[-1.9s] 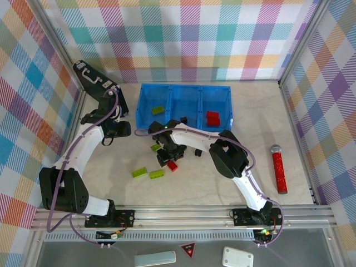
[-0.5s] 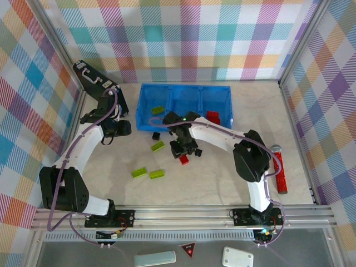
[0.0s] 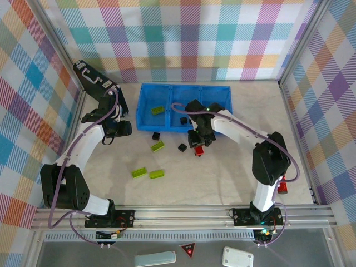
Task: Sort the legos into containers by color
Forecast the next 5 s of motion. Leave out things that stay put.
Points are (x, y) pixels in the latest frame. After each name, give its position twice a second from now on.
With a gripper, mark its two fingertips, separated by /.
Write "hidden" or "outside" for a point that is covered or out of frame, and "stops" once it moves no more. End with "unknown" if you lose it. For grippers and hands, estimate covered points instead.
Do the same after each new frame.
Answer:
red lego brick: (198, 149) (213, 139) (218, 120) (211, 107) (207, 102) (205, 103) stops
robot's left gripper: (116, 132)/(127, 131) (116, 132)/(127, 131) (116, 132)/(127, 131) (116, 133)/(127, 131) (116, 133)/(127, 131) (116, 133)/(127, 131) (117, 133)/(128, 131) (121, 139)/(132, 136) (135, 155)/(148, 153) (141, 166)/(160, 163) (146, 173)/(165, 171)
robot's right gripper: (194, 146)/(201, 145) (209, 135)/(217, 135) (215, 116)/(223, 116) (206, 104)/(213, 104) (205, 99)/(211, 100) (202, 101)/(210, 103) (204, 101)/(212, 103) (206, 109)/(214, 111) (207, 120)/(216, 122) (209, 127)/(218, 128) (209, 127)/(218, 128)

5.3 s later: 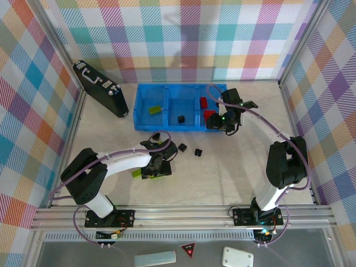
green lego brick: (157, 174) (157, 174) (155, 165) (152, 150) (148, 136) (148, 128) (149, 125) (150, 121) (151, 120) stops
robot's left gripper: (149, 175)/(165, 173) (150, 175)/(164, 173) (152, 169)/(165, 168) (149, 162)/(161, 160) (141, 139)/(153, 137) (142, 119)/(154, 119) (143, 113)/(155, 114) (144, 119)/(155, 120) (146, 123)/(158, 123) (146, 124)/(158, 125) (143, 121)/(156, 121)
robot's right gripper: (209, 127)/(218, 128) (208, 127)/(217, 128) (209, 128)/(218, 129) (213, 129)/(222, 131) (217, 133)/(227, 134) (220, 134)/(229, 135) (222, 133)/(231, 135) (222, 134)/(232, 135) (223, 134)/(233, 135) (224, 135)/(234, 136) (217, 139)/(227, 141)

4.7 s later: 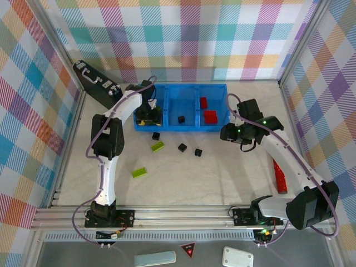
black lego brick: (198, 152) (198, 152) (198, 152) (198, 152) (198, 152) (194, 146) (190, 141) (186, 135) (181, 123) (176, 118) (175, 121)
robot's left gripper: (145, 125)/(158, 125) (140, 121)/(154, 121) (134, 133)/(149, 133) (134, 137)/(148, 137) stops
robot's right gripper: (223, 136)/(233, 138) (211, 142)/(221, 143) (199, 151)/(209, 152) (194, 150)/(204, 152) (193, 149)/(203, 152) (194, 150)/(202, 152) (193, 149)/(200, 150) (185, 133)/(192, 133) (177, 121)/(184, 121) (172, 115)/(179, 115) (171, 118)/(178, 118)

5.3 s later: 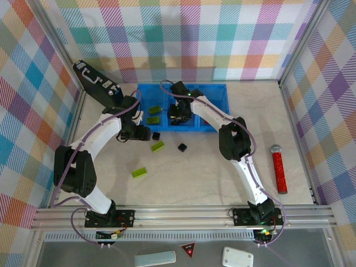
robot's left gripper: (132, 137)/(146, 138) (132, 137)/(146, 138) (132, 139)/(146, 140) (135, 142)/(148, 142) (133, 149)/(148, 148) (128, 163)/(145, 159) (129, 172)/(149, 166) (130, 176)/(148, 170) (133, 175)/(147, 171) (134, 175)/(146, 171) (134, 169)/(147, 166)
robot's right gripper: (171, 118)/(178, 119) (174, 117)/(182, 117) (170, 130)/(178, 129) (170, 140)/(178, 139) (178, 145)/(186, 144) (180, 146)/(188, 144) (185, 152)/(194, 151) (186, 151)/(194, 150) stops

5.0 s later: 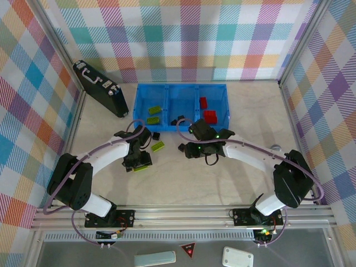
green lego brick: (140, 166) (143, 148) (146, 130) (150, 114) (152, 102) (153, 99) (153, 103) (152, 106) stops
robot's left gripper: (134, 169)/(147, 165) (136, 151)/(149, 148) (139, 131)/(151, 128) (146, 118)/(157, 114) (144, 102)/(155, 98) (145, 98)/(155, 96) (146, 102)/(157, 99) (145, 106)/(157, 103) (144, 102)/(157, 99) (143, 101)/(157, 97) (135, 119)/(150, 115)
robot's right gripper: (188, 152)/(196, 151) (194, 155)/(203, 153) (202, 158)/(211, 157) (205, 159)/(214, 158) (207, 158)/(216, 158) (212, 159)/(221, 159) (219, 162)/(229, 163) (223, 164)/(233, 166) (219, 162)/(231, 163) (205, 152)/(217, 150) (188, 148)/(199, 145)

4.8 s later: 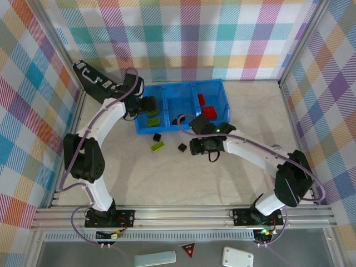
black lego brick: (182, 147) (182, 147) (182, 147) (182, 147) (182, 147) (183, 148) (182, 143) (180, 134) (180, 116) (179, 111) (176, 110)
robot's left gripper: (140, 111)/(154, 107) (122, 123)/(138, 120) (115, 131)/(131, 130) (114, 128)/(130, 127) stops
robot's right gripper: (195, 149)/(206, 147) (183, 146)/(193, 144) (177, 146)/(188, 143) (177, 147)/(188, 146) (177, 146)/(187, 145) (178, 147)/(188, 146) (179, 147)/(187, 146) (177, 133)/(185, 132) (179, 115)/(187, 115) (177, 109)/(185, 108) (174, 109)/(182, 108)

